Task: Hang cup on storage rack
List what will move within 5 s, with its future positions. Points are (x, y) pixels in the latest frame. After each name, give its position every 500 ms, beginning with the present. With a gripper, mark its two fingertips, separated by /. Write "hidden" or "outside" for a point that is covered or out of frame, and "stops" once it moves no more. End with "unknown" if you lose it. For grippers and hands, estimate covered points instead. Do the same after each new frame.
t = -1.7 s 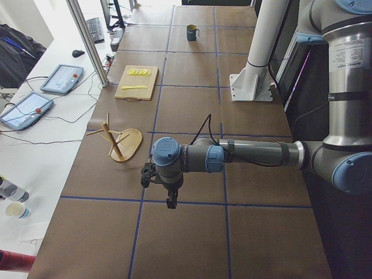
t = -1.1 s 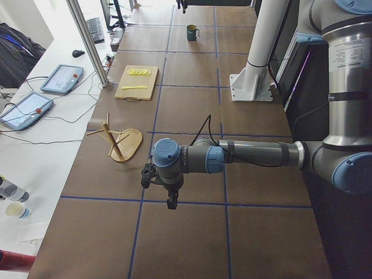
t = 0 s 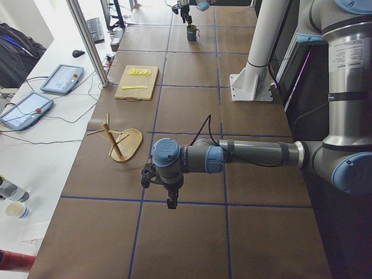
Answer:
dark teal cup: (192, 33) (192, 33) (192, 33) (191, 33) (187, 33) (185, 41) (184, 56) (184, 67) (186, 74) (187, 81) (187, 81)
robot's right gripper: (189, 28)/(184, 24) (191, 31)/(186, 27) (191, 33)/(187, 29) (188, 31)/(188, 31) (187, 31)/(187, 30) (185, 36)/(185, 36) (184, 54)/(185, 54) (186, 69)/(186, 68) (189, 74)/(189, 74) (187, 78)/(187, 78) (186, 80)/(187, 77)

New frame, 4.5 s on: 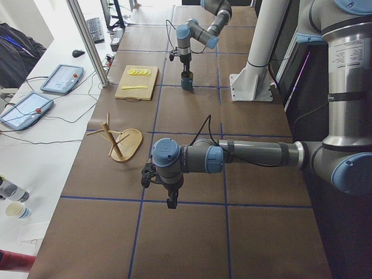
robot's left gripper: (175, 205)/(178, 184) (175, 204)/(178, 184) (175, 204)/(178, 183) (173, 200)/(176, 180) (162, 191)/(169, 171) (157, 187)/(165, 168) (154, 182)/(163, 164) (147, 143)/(161, 132) (161, 111)/(174, 103) (168, 96)/(181, 90) (180, 94)/(191, 89)
robot's right gripper: (187, 78)/(187, 78) (187, 80)/(187, 77) (182, 72)/(183, 65) (172, 50)/(172, 43) (171, 25)/(169, 19) (184, 12)/(181, 7) (192, 6)/(190, 1) stops

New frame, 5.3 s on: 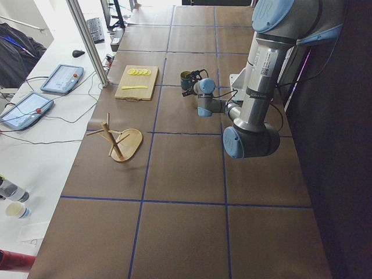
dark teal cup: (187, 81) (187, 81) (187, 81) (187, 81) (186, 79) (184, 75) (176, 68) (161, 66) (145, 64) (130, 69) (114, 78)
robot's left gripper: (185, 94)/(197, 89) (187, 92)/(198, 87) (186, 88)/(197, 83) (185, 87)/(196, 83) (187, 88)/(192, 86) (187, 83)/(190, 82) (183, 74)/(185, 72) (173, 68)/(174, 65) (158, 63)/(157, 59) (139, 61)/(137, 58) (117, 69)/(114, 67)

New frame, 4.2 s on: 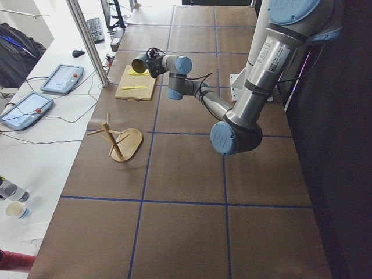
dark teal cup: (140, 63) (124, 72) (109, 81) (103, 89) (107, 95) (108, 101) (109, 106) (109, 112) (108, 115) (108, 119) (108, 119)
robot's left gripper: (151, 62)/(150, 59) (133, 62)/(130, 59) (111, 74)/(108, 72) (108, 82)/(105, 81) (113, 89)/(110, 88) (115, 96)/(112, 95) (115, 100)/(112, 99) (116, 106)/(113, 106) (117, 111)/(113, 110) (120, 114)/(111, 112) (125, 115)/(109, 112)

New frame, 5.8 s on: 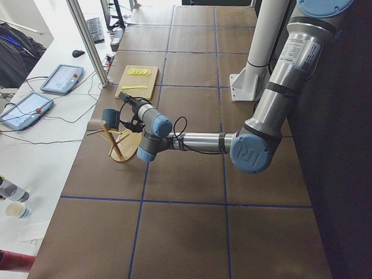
robot's left gripper: (136, 102)/(122, 94) (140, 109)/(131, 93) (137, 121)/(137, 103) (136, 141)/(142, 124) (126, 159)/(136, 143) (118, 177)/(132, 163) (126, 189)/(138, 172) (157, 211)/(162, 191) (164, 212)/(168, 190) (167, 210)/(171, 189) (167, 209)/(170, 188)

